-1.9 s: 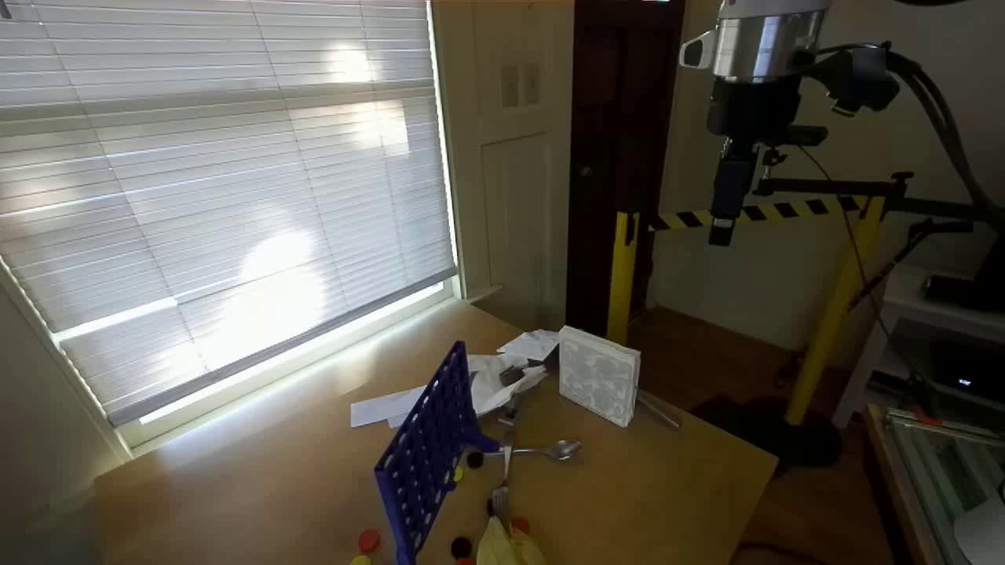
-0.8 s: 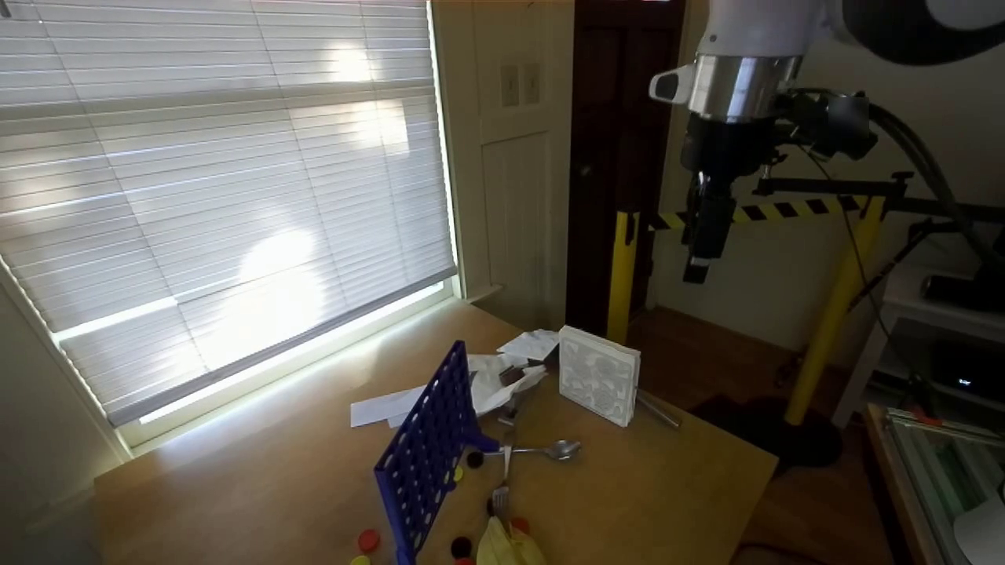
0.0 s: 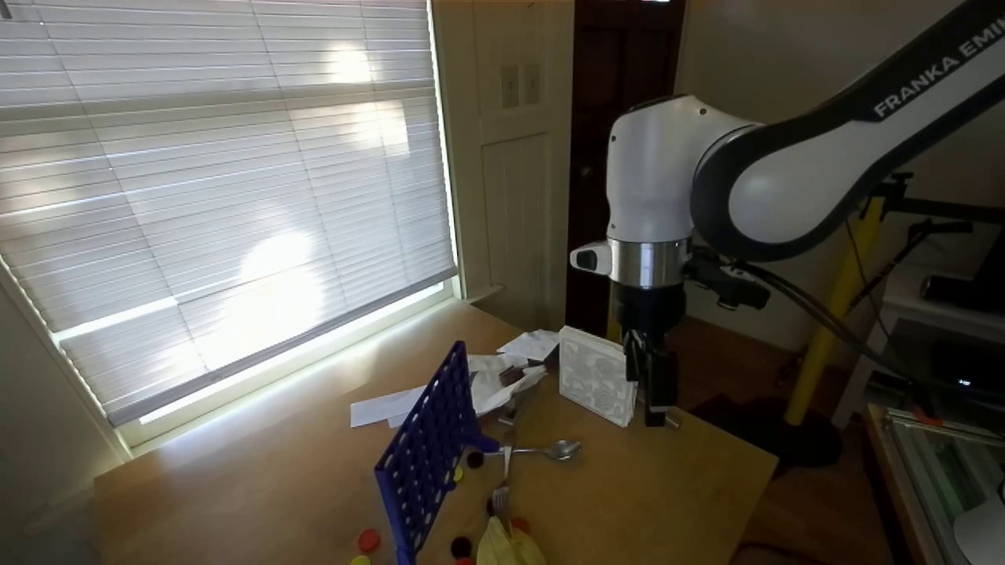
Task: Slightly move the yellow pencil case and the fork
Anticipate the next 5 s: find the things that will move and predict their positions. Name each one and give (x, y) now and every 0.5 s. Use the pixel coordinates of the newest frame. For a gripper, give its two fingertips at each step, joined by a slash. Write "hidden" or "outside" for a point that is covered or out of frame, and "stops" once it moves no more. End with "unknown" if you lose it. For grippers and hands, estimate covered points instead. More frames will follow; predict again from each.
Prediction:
gripper: (633, 378)/(651, 420) (640, 412)/(675, 457) (616, 432)/(661, 467) (592, 436)/(634, 470) (548, 459)/(586, 500) (527, 486)/(558, 536) (528, 484)/(554, 536) (515, 491)/(531, 546) (510, 493)/(522, 547) (506, 495)/(515, 544) (509, 517)/(512, 537)

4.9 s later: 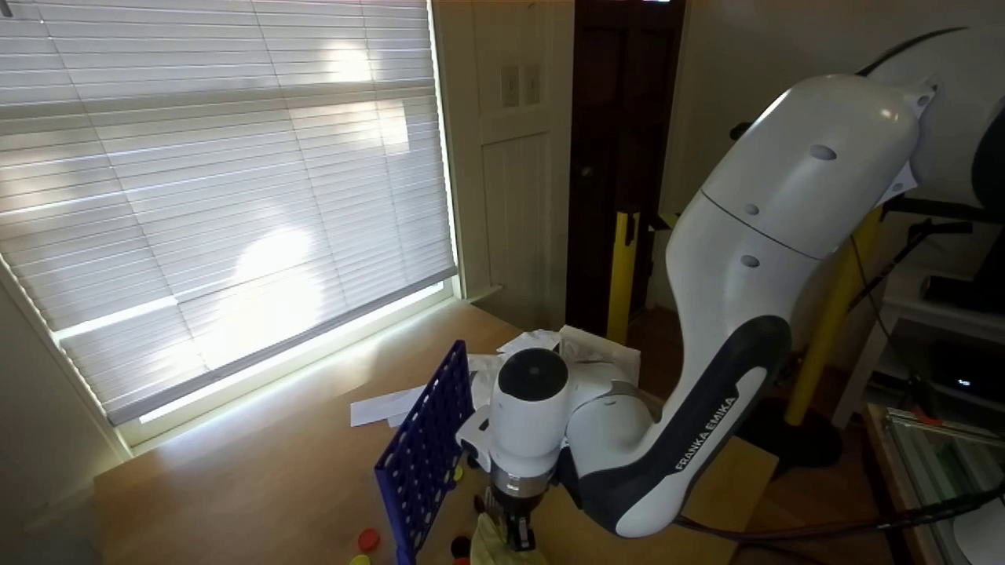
gripper: (508, 514)/(512, 538) (513, 528)/(513, 529) (530, 539)/(530, 539) (538, 555)/(539, 555) outside (541, 546)/(568, 558) (513, 497)/(562, 528) (509, 509)/(547, 559) (508, 514)/outside (505, 500)/(533, 553) (506, 513)/(527, 561)

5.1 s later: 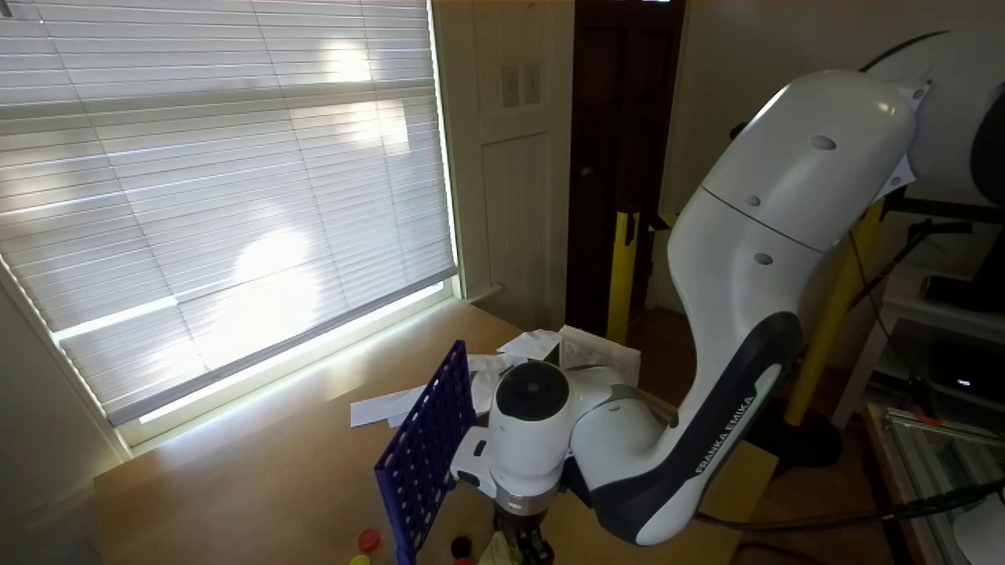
gripper: (505, 513)/(526, 561) (507, 524)/(524, 563) (512, 545)/(517, 557) (515, 552)/(515, 553) (507, 561)/(508, 562) outside outside outside (552, 563)/outside (545, 522)/(602, 514) (528, 499)/(578, 480)

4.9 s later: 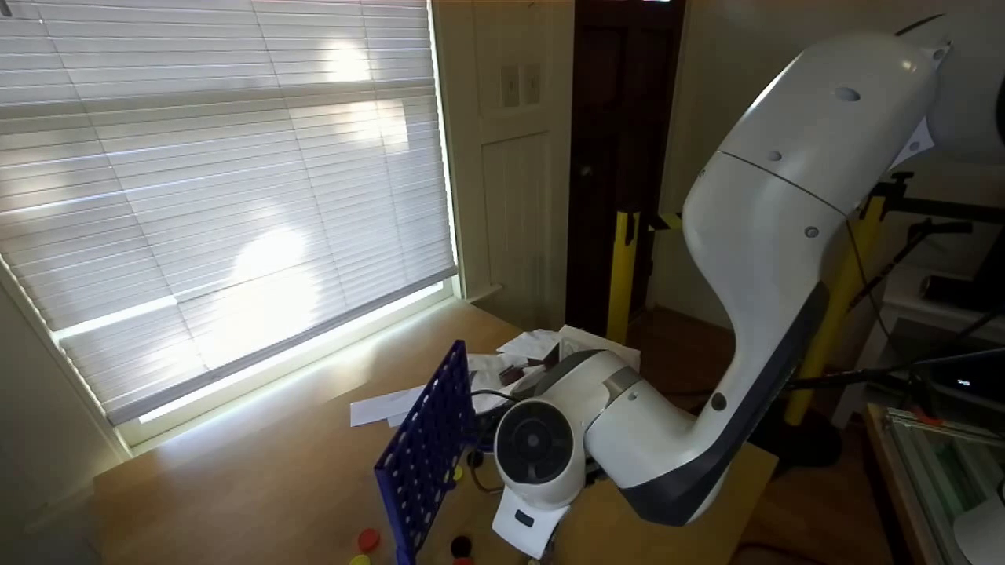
metal fork: hidden hidden hidden hidden hidden hidden (553, 484) (572, 475) (597, 469) (622, 473) (629, 481)
gripper: (530, 498)/(581, 480) (523, 505)/(577, 497) (522, 513)/(573, 518) (531, 517)/(552, 521) (536, 517)/(541, 518) (529, 506)/(534, 507) (551, 490)/(555, 492) (569, 475)/(572, 479) (589, 466)/(591, 470) (629, 470)/(630, 475) (621, 476)/(622, 481)

